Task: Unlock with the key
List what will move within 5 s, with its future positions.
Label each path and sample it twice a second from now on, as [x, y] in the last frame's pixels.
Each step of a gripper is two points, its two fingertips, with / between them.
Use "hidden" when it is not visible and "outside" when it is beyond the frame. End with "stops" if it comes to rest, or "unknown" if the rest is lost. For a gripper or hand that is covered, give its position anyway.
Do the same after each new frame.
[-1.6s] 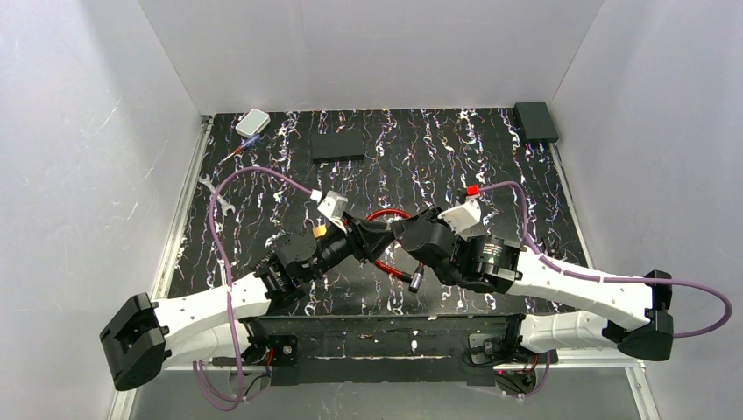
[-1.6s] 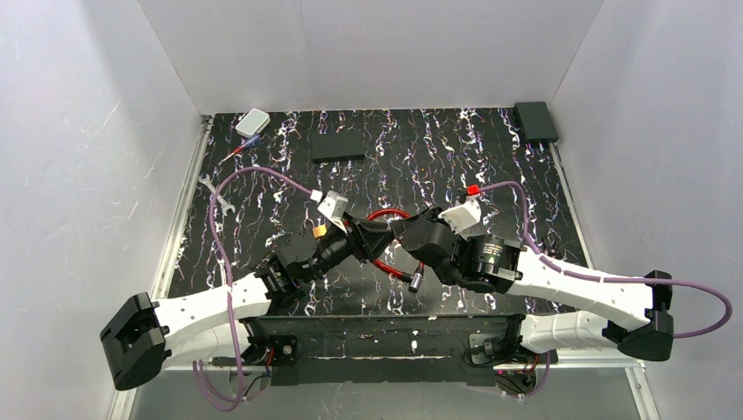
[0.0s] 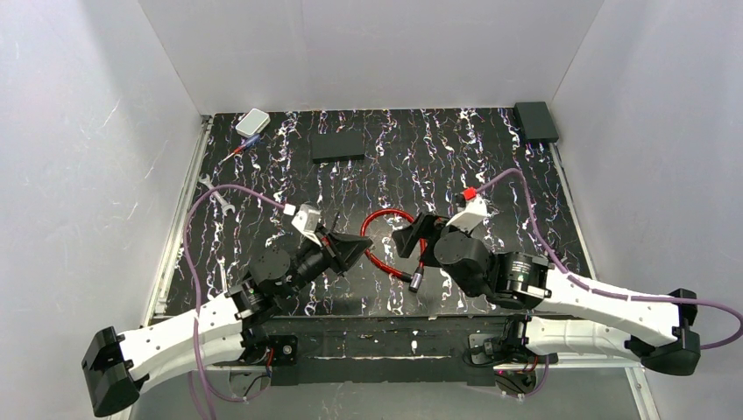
red cable lock: [394, 248] [394, 248] [394, 248] [394, 248] [394, 248] [394, 248] [407, 249] [418, 249] stops
small metal key: [373, 244] [368, 261] [365, 278] [363, 288] [361, 290] [359, 292] [363, 293] [368, 293] [378, 292] [384, 289] [388, 288]
left gripper: [371, 240]/[371, 244] [366, 260]/[366, 264] [364, 276]/[364, 280] [362, 286]/[362, 289] [360, 287]/[360, 291] [359, 289]/[358, 292] [363, 290]/[361, 293] [368, 290]/[367, 293] [378, 289]/[376, 292] [383, 286]/[382, 289] [387, 285]/[386, 288]
right gripper: [394, 234]/[403, 255] [405, 251]/[415, 272] [405, 258]/[420, 280] [406, 264]/[423, 284] [407, 271]/[423, 284] [409, 278]/[423, 283] [418, 283]/[430, 288] [424, 286]/[435, 291] [419, 284]/[429, 292] [413, 282]/[423, 292] [409, 280]/[418, 291]

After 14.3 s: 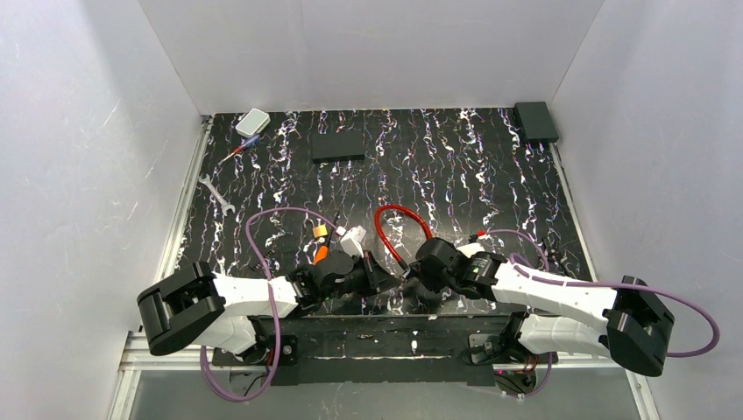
small metal key: [399, 281] [398, 279] [397, 277] [399, 278] [402, 280] [404, 280] [404, 281] [401, 283] [402, 287] [409, 292] [412, 293]
left gripper: [398, 280]/[397, 283] [396, 277]/[396, 281] [395, 276]/[395, 280] [397, 277]/[397, 281] [400, 278]/[401, 282] [401, 278]/[403, 283] [395, 270]/[403, 291] [384, 260]/[394, 305] [379, 264]/[386, 306] [378, 271]/[390, 294] [373, 254]/[398, 277]

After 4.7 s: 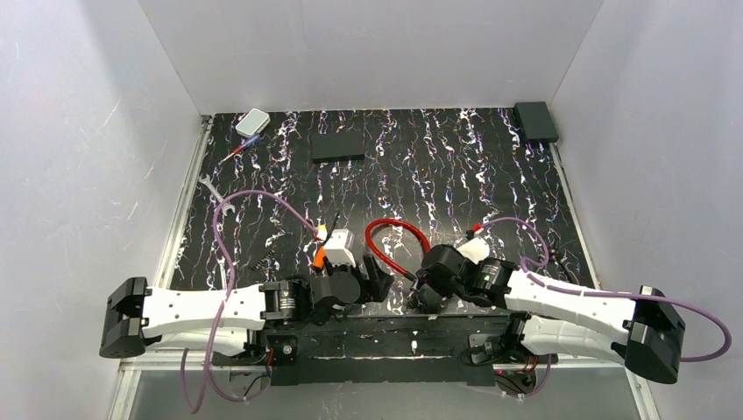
red cable lock: [398, 253] [395, 255] [393, 256] [396, 251] [398, 245] [396, 244] [391, 245] [384, 251] [386, 250] [391, 242] [403, 228]
small metal key: [411, 292] [412, 294] [413, 295] [411, 294] [406, 294] [403, 294] [401, 296] [408, 301] [414, 299] [422, 290] [426, 279]
left gripper: [371, 256]/[394, 280] [375, 251]/[403, 275] [380, 248]/[410, 272] [389, 255]/[411, 273] [396, 264]/[409, 274] [396, 266]/[408, 274] [394, 265]/[404, 273] [387, 263]/[395, 270] [377, 264]/[384, 270] [370, 262]/[376, 268] [383, 251]/[390, 255]
right gripper: [416, 275]/[425, 283] [415, 274]/[426, 281] [414, 274]/[426, 280] [414, 273]/[425, 280] [413, 273]/[423, 280] [411, 273]/[421, 280] [407, 275]/[418, 282] [408, 280]/[418, 286] [415, 278]/[425, 283] [424, 269]/[435, 273] [430, 255]/[442, 259]

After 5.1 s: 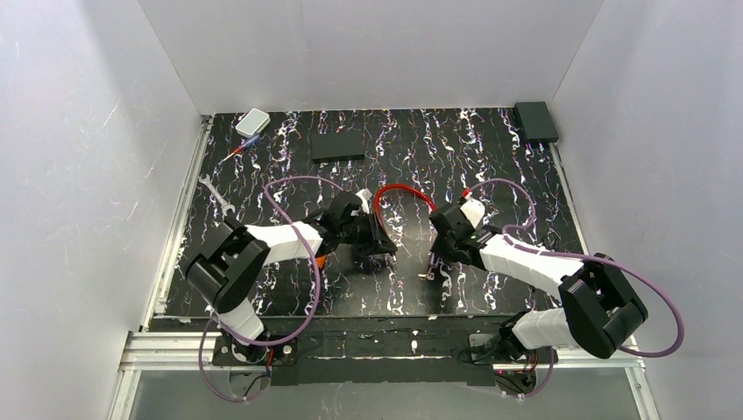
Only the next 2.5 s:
small metal key: [426, 276] [453, 271] hidden hidden hidden hidden
left gripper: [388, 246]/[396, 249] [378, 247]/[403, 245] [354, 217]/[376, 219] [324, 204]/[333, 225] [305, 198]/[304, 231] [305, 198]/[304, 232]
right gripper: [432, 252]/[445, 255] [420, 238]/[445, 246] [421, 201]/[446, 210] [434, 210]/[457, 220] [442, 220]/[464, 230] [440, 222]/[462, 232]

